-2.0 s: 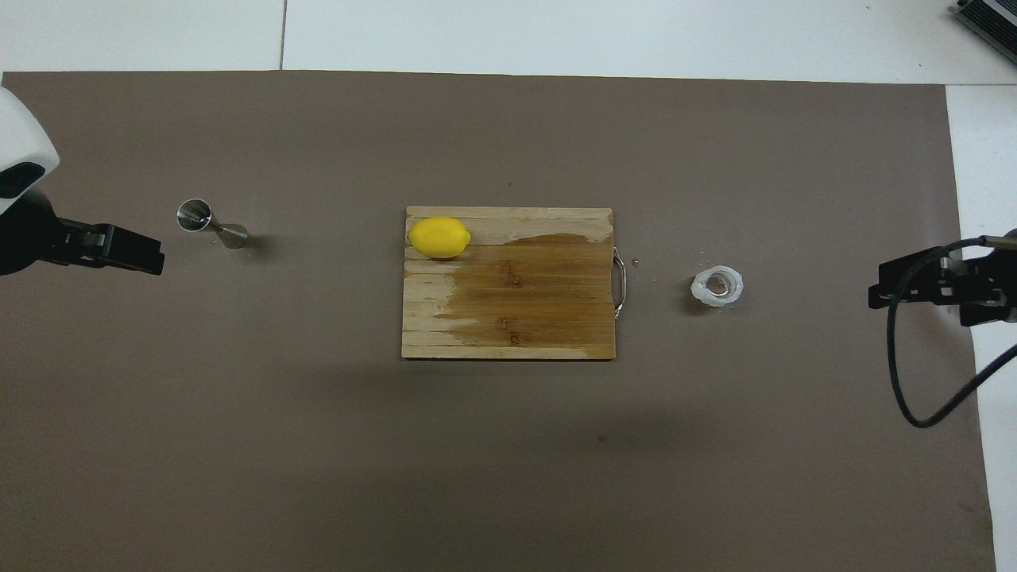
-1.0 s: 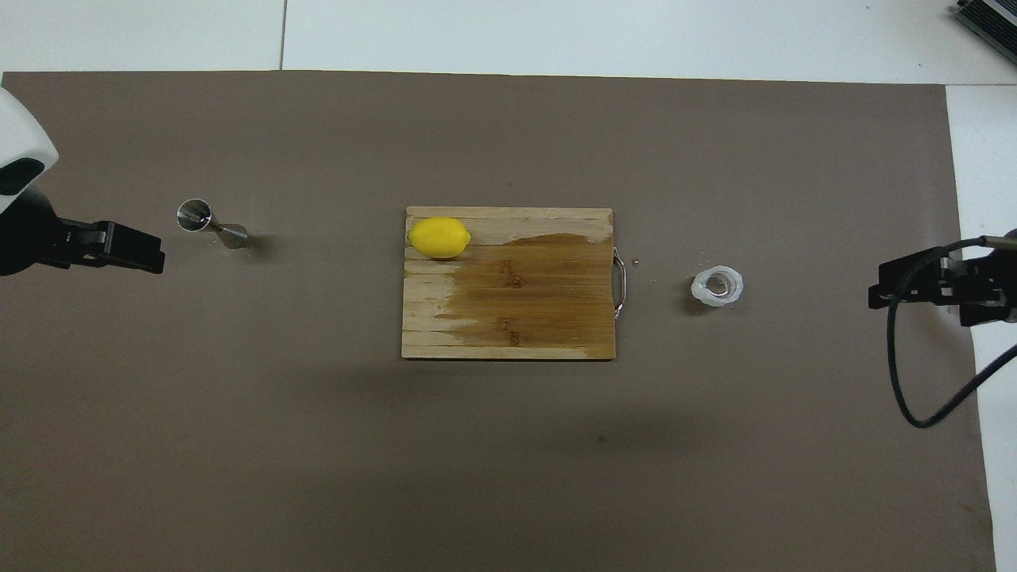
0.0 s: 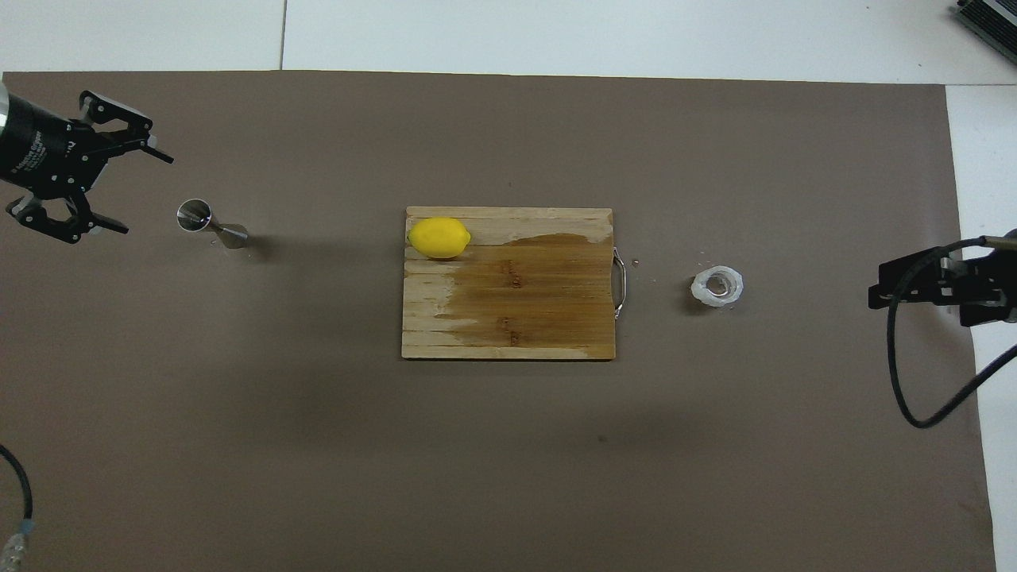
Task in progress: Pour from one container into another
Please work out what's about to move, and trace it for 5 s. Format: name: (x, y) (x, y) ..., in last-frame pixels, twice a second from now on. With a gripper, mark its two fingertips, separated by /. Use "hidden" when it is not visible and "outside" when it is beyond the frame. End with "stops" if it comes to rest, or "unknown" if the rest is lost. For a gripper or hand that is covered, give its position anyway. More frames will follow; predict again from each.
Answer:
steel jigger: (211, 224) (211, 224) (211, 224) (211, 224) (211, 224) (211, 222) (220, 210) (294, 200) (421, 218) (470, 230) (492, 250)
robot's left gripper: (159, 157)/(118, 222) (147, 152)/(134, 216) (156, 156)/(159, 212) (193, 195)/(202, 244) (202, 205)/(214, 256) (214, 218)/(217, 231) (214, 203)/(217, 216) (301, 193)/(305, 208) (423, 211)/(429, 225) (470, 224)/(479, 235) (494, 243)/(503, 254)

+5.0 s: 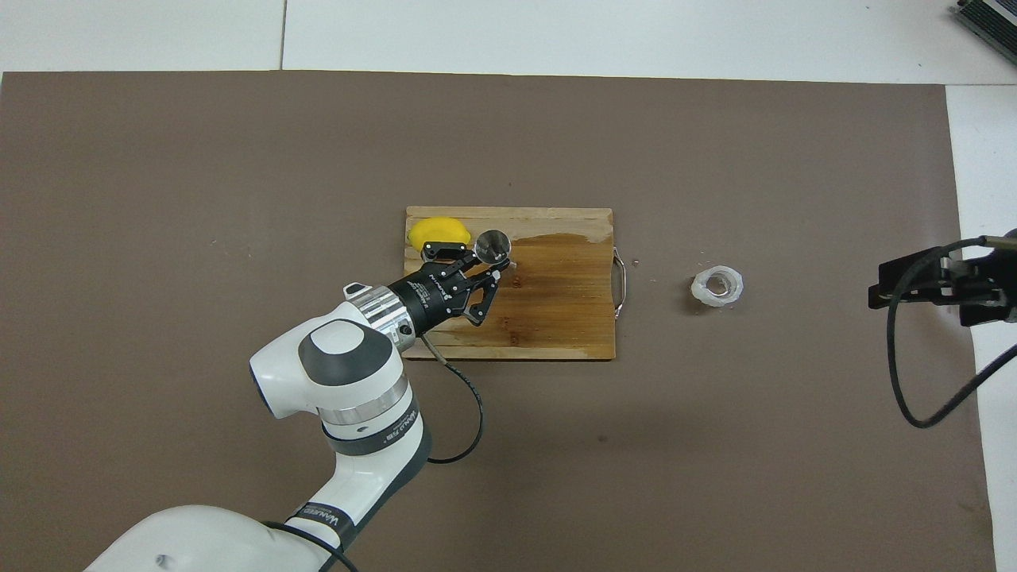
steel jigger: (494, 251) (508, 267) stops
robot's left gripper: (495, 245)/(504, 256) (501, 256)/(516, 275) (467, 227)/(507, 273) (478, 220)/(520, 270) (522, 213)/(545, 277) (532, 210)/(520, 273) (441, 220)/(401, 269) (311, 267)/(247, 287) (171, 267)/(91, 270) (115, 247)/(23, 245) (130, 263)/(40, 259)
robot's right gripper: (961, 315)/(873, 299) (961, 315)/(873, 299) (961, 315)/(873, 299) (961, 315)/(873, 299) (961, 315)/(873, 299) (960, 315)/(873, 299) (985, 311)/(898, 316) (999, 292)/(950, 339) (900, 259)/(882, 328) (795, 226)/(786, 285) (731, 241)/(729, 295)

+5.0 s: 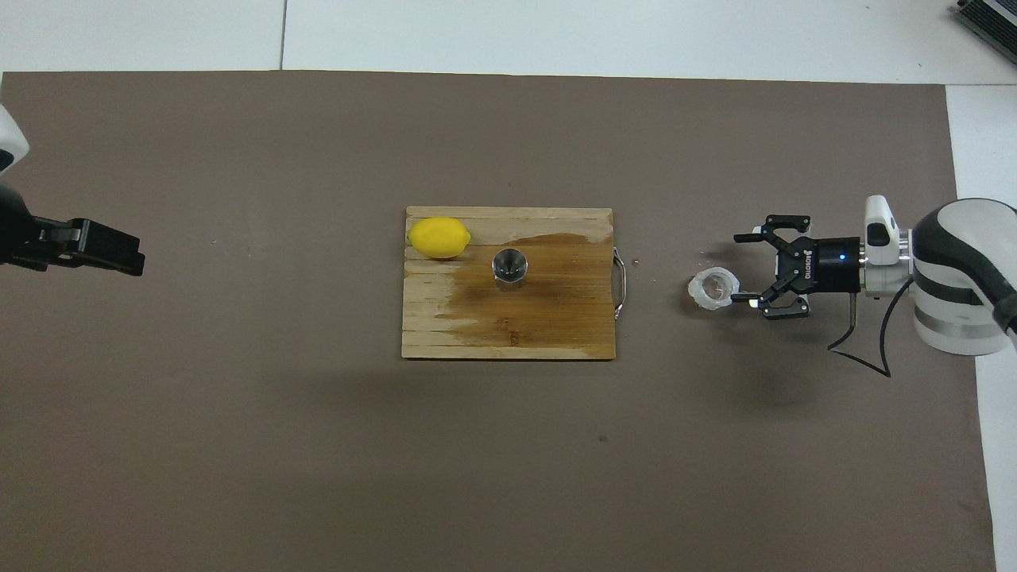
small clear glass cup: (714, 289) (714, 289) (713, 289) (709, 288) (676, 261) (634, 241) (577, 241) (547, 259) (540, 268) (534, 270) (530, 268)
robot's right gripper: (734, 239)/(731, 294) (723, 248)/(725, 304) (708, 265)/(708, 319) (700, 274)/(699, 302) (673, 252)/(671, 281) (628, 231)/(624, 261) (577, 229)/(572, 261) (557, 250)/(555, 282) (553, 256)/(554, 289) (546, 253)/(548, 286) (544, 248)/(545, 281)

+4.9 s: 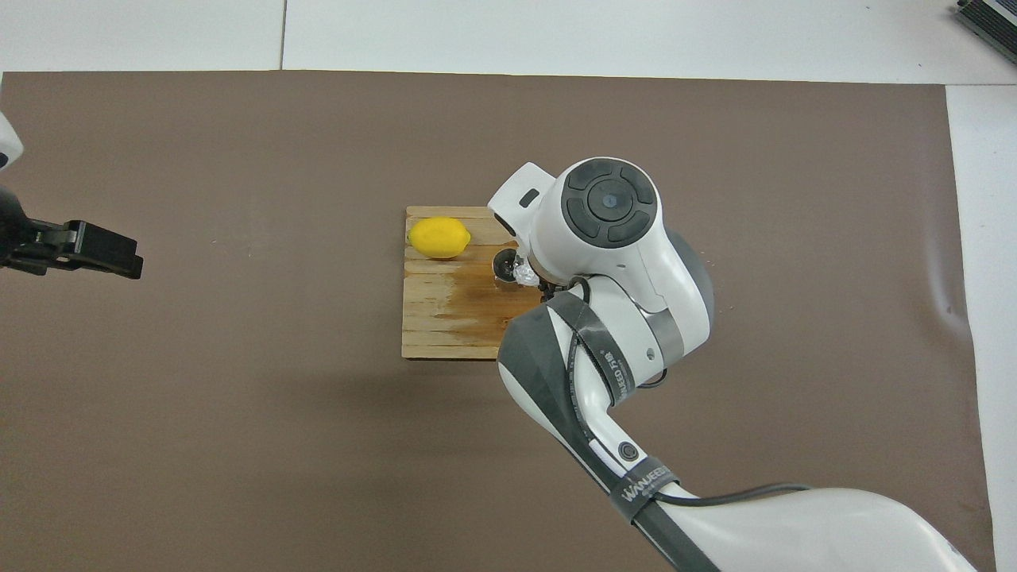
small clear glass cup: (529, 268) (530, 266) (532, 251) (573, 235) (668, 254) (718, 294) stops
robot's right gripper: (543, 249)/(545, 282) (544, 245)/(546, 278) (536, 235)/(536, 269) (571, 218)/(573, 253) (656, 232)/(659, 265) (705, 277)/(711, 306) (705, 286)/(712, 314) (711, 277)/(723, 316) (736, 263)/(759, 318) (796, 263)/(802, 326) (790, 268)/(756, 317)

